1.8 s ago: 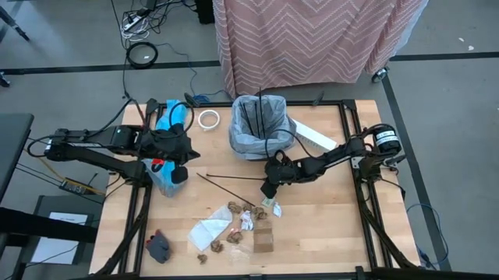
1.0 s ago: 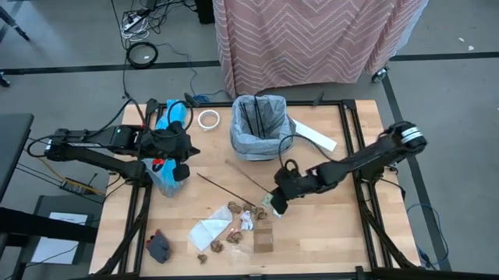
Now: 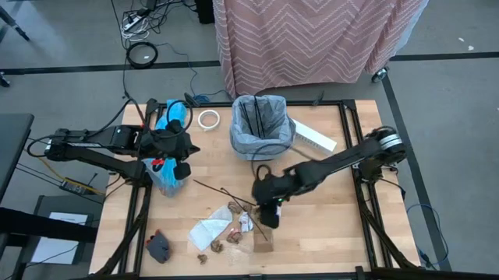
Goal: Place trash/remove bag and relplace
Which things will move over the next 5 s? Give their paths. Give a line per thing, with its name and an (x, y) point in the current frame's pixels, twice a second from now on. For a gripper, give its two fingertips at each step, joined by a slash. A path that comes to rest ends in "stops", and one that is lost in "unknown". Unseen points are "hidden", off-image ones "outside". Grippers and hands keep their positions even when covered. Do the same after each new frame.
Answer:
thin black zip tie: (245, 214) (245, 214) (245, 214) (245, 210) (240, 197) (232, 186) stops
robot's right gripper: (256, 210)/(257, 204) (243, 202)/(244, 197) (249, 211)/(250, 206) (247, 212)/(248, 208) (246, 203)/(246, 203) (259, 136)/(259, 136) (268, 132)/(270, 126) (282, 190)/(282, 180) (259, 216)/(260, 207) (260, 219)/(262, 211) (265, 213)/(266, 204)

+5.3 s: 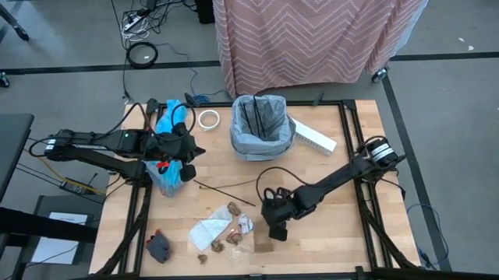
crumpled brown paper ball: (266, 212) (269, 176) (272, 141) (275, 105) (266, 125) (265, 136) stops
small white paper scrap: hidden hidden hidden (283, 204) (283, 204) (283, 204) (283, 204) (282, 202) (279, 186) (273, 155) (268, 108)
robot's right gripper: (271, 221)/(273, 213) (273, 214)/(273, 213) (268, 179)/(268, 179) (273, 112)/(275, 110) (267, 133)/(271, 123) (289, 202)/(294, 194) (286, 200)/(292, 194) (282, 207)/(287, 201) (285, 203)/(286, 203) (274, 157)/(274, 157) (264, 122)/(267, 118)

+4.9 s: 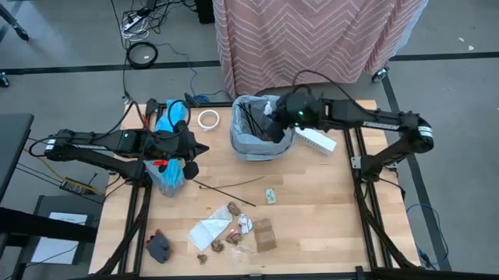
robot's right gripper: (268, 117)/(269, 116) (265, 151)/(267, 144) (275, 204)/(278, 195) (268, 205)/(274, 193) (271, 201)/(272, 200) (261, 177)/(261, 177) (266, 113)/(266, 112) (259, 132)/(264, 121) (278, 213)/(280, 201) (266, 226)/(272, 217) (268, 232)/(269, 229)

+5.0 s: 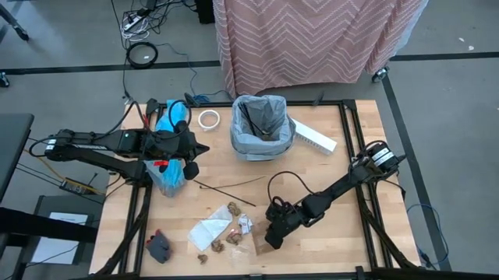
brown cardboard piece: (263, 238) (262, 227) (262, 202) (262, 174) (263, 145) (263, 134) stops
robot's left gripper: (209, 148)/(209, 149) (209, 148)/(209, 149) (209, 148)/(209, 149) (209, 147)/(209, 148) (210, 152)/(210, 153) (208, 179)/(208, 180) (199, 183)/(199, 187) (199, 184)/(199, 185) (204, 172)/(204, 172) (206, 176)/(206, 181) (205, 181)/(205, 183)
robot's right gripper: (268, 232)/(269, 229) (269, 224)/(269, 224) (271, 181)/(271, 181) (280, 108)/(280, 108) (273, 117)/(278, 109) (288, 149)/(290, 138) (292, 157)/(293, 147) (292, 159)/(292, 150) stops

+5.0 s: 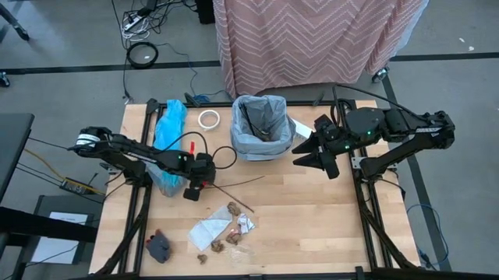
thin black zip tie: (232, 185) (240, 169) (245, 170) stops
thick black zip tie: (227, 193) (233, 179) (252, 169) (265, 95) (265, 85) (256, 98) (259, 108) (266, 114) (271, 118) stops
robot's left gripper: (205, 181)/(205, 183) (209, 177)/(209, 177) (222, 167)/(222, 167) (242, 108)/(242, 108) (258, 103)/(258, 103) (253, 113)/(253, 113) (253, 120)/(253, 121) (255, 125)/(256, 126) (257, 116)/(258, 117) (222, 156)/(222, 159) (217, 170)/(216, 178)
robot's right gripper: (294, 163)/(293, 153) (294, 164)/(292, 153) (296, 167)/(292, 156) (332, 166)/(317, 154) (381, 157)/(359, 145) (382, 158)/(360, 147) (383, 157)/(360, 146) (382, 158)/(360, 146) (381, 159)/(358, 148) (363, 170)/(343, 157) (349, 177)/(330, 164)

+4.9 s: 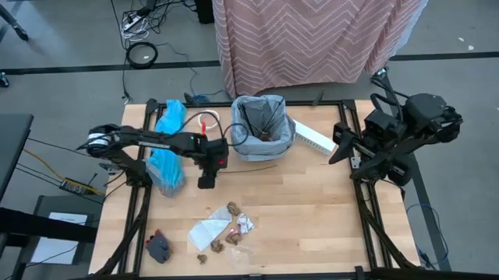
thin black zip tie: (245, 170) (245, 170) (247, 173) (279, 175) (284, 105) (284, 82) (277, 87) (285, 104) (307, 119) (316, 122) (316, 122)
robot's left gripper: (217, 170)/(216, 177) (219, 170)/(218, 176) (224, 179)/(224, 179) (243, 175)/(243, 175) (264, 111)/(264, 111) (273, 105)/(273, 105) (268, 113)/(269, 113) (271, 116)/(271, 116) (252, 122)/(252, 122) (250, 141)/(250, 141) (246, 150)/(246, 150)
robot's right gripper: (350, 177)/(331, 164) (349, 173)/(330, 162) (350, 174)/(332, 163) (353, 178)/(334, 166) (355, 180)/(336, 168) (363, 190)/(342, 178) (366, 191)/(345, 179) (369, 190)/(346, 178) (368, 191)/(346, 178) (330, 143)/(336, 132) (356, 92)/(369, 93)

